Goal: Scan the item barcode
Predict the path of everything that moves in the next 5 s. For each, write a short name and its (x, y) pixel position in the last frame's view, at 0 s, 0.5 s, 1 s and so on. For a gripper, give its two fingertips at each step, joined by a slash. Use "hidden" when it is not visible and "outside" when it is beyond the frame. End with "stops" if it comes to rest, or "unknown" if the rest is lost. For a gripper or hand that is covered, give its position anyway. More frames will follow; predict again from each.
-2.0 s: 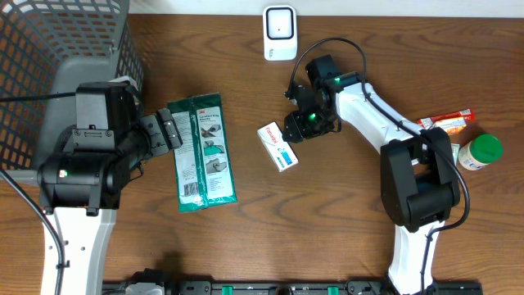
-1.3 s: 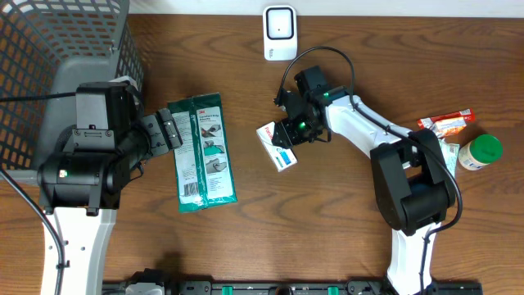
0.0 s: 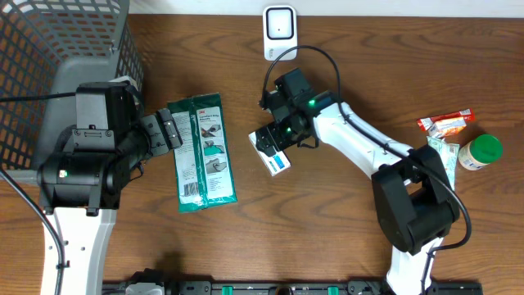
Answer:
white Panadol box: (269, 151) (269, 151) (269, 151) (269, 151) (268, 151) (264, 153) (264, 153) (264, 153) (264, 153) (261, 155) (256, 157)
robot's right gripper: (259, 146)/(284, 134) (268, 153)/(290, 144) (267, 173)/(285, 163) (266, 166)/(285, 155) (265, 163)/(282, 154) (262, 168)/(277, 158) (257, 164)/(277, 149) (262, 152)/(283, 142) (257, 155)/(277, 144) (252, 164)/(270, 153) (248, 155)/(273, 144)

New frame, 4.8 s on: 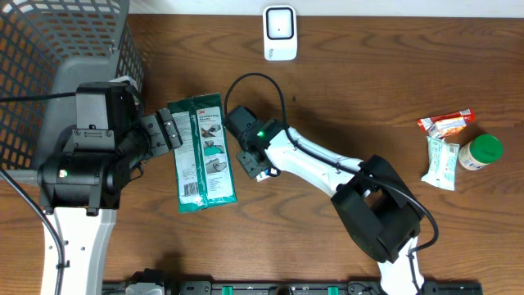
robot's left gripper: (130, 135)/(172, 122) (130, 135)/(172, 122) (130, 135)/(172, 122) (130, 135)/(172, 123) (137, 138)/(178, 126) (140, 152)/(183, 140) (167, 134)/(168, 133) (222, 140)/(223, 140) (234, 156)/(235, 156) stops
robot's right gripper: (251, 164)/(269, 153) (245, 153)/(265, 144) (250, 152)/(260, 147) (244, 149)/(266, 139) (251, 147)/(270, 139) (266, 142)/(283, 138) (291, 139)/(296, 139) (277, 143)/(280, 142) (269, 152)/(271, 151) (263, 156)/(266, 155) (249, 157)/(251, 156)

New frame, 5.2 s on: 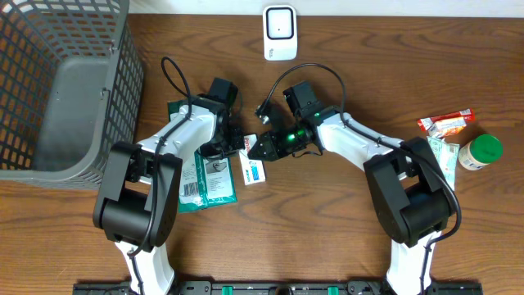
white Panadol box: (251, 159) (251, 159) (242, 160) (238, 158) (235, 157) (233, 157) (238, 162) (254, 168) (257, 168) (255, 165) (254, 164)
green 3M gloves packet: (201, 152) (201, 152) (201, 152) (199, 152) (195, 150) (185, 152) stops
robot's left gripper: (230, 154)/(231, 154) (230, 153)/(231, 153) (230, 152)/(231, 152) (228, 151)/(230, 151) (224, 146)/(225, 146) (210, 141)/(212, 140) (220, 150)/(222, 149) (240, 158)/(243, 157) (242, 162)/(244, 161) stops
robot's right gripper: (250, 155)/(253, 155) (268, 155)/(269, 155) (254, 159)/(254, 159) (241, 155)/(242, 155) (237, 155)/(239, 154) (233, 152)/(237, 151) (252, 162)/(254, 161) (271, 164)/(273, 164) (280, 157)/(283, 157) (269, 170)/(272, 170) (263, 164)/(266, 164)

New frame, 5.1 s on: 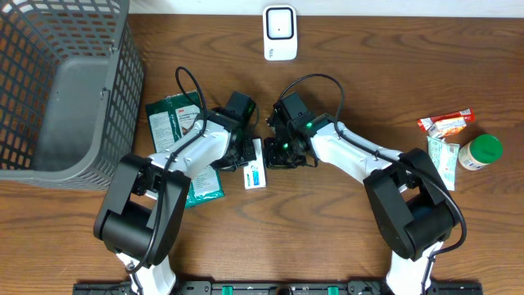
white Panadol box: (254, 164) (249, 161) (246, 161) (241, 164) (240, 166) (240, 166) (240, 166) (248, 164) (279, 142) (301, 161) (302, 166)
robot's left gripper: (238, 163)/(241, 163) (234, 161)/(236, 161) (234, 159)/(237, 159) (218, 147)/(223, 145) (192, 133)/(208, 127) (165, 144)/(188, 131) (162, 146)/(190, 130) stops
robot's right gripper: (262, 164)/(265, 164) (256, 161)/(258, 161) (249, 159)/(252, 159) (240, 166)/(243, 165) (246, 139)/(260, 138) (222, 163)/(254, 156) (235, 166)/(252, 165) (240, 167)/(247, 167) (264, 149)/(264, 149) (317, 119)/(321, 119) (311, 139)/(329, 136)

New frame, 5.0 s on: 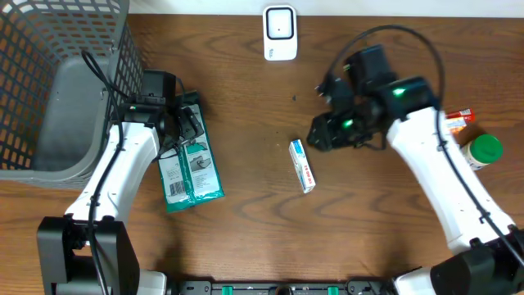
white Panadol box: (302, 166) (302, 166) (303, 166) (300, 166) (298, 166) (306, 120) (316, 104) (325, 88) (292, 47) (277, 13) hidden
robot's right gripper: (308, 143)/(326, 139) (297, 163)/(313, 157) (302, 167)/(310, 164) (300, 172)/(304, 171) (301, 167)/(302, 166) (313, 119)/(315, 119) (342, 98)/(343, 98) (336, 90)/(337, 90) (301, 37)/(301, 37) (278, 9)/(279, 9) (283, 10)/(283, 10)

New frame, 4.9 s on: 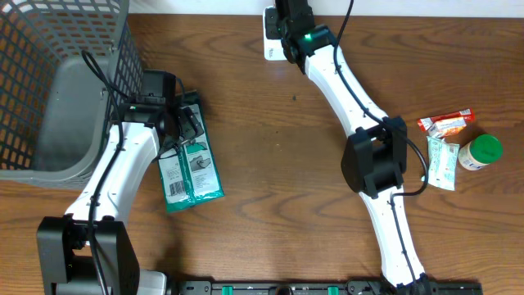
white Panadol box: hidden hidden hidden hidden hidden (423, 53) (417, 74) (409, 108) (404, 127) stops
green 3M gloves packet: (185, 152) (185, 152) (185, 152) (185, 152) (185, 152) (185, 152) (185, 152) (185, 152) (185, 152) (184, 152) (210, 151)
robot's left gripper: (161, 147)/(192, 130) (161, 147)/(192, 130) (161, 147)/(192, 130) (161, 147)/(192, 130) (161, 147)/(192, 130) (161, 147)/(192, 129) (161, 147)/(192, 129) (161, 147)/(192, 130) (159, 143)/(193, 124) (166, 159)/(181, 152) (220, 158)/(234, 154)
robot's right gripper: (282, 12)/(283, 12) (286, 11)/(286, 11) (290, 11)/(290, 11) (285, 14)/(285, 14) (277, 8)/(277, 8) (347, 14)/(347, 14) (419, 99)/(419, 99) (399, 106)/(433, 112) (317, 115)/(343, 118) (270, 150)/(292, 149) (261, 158)/(281, 158)

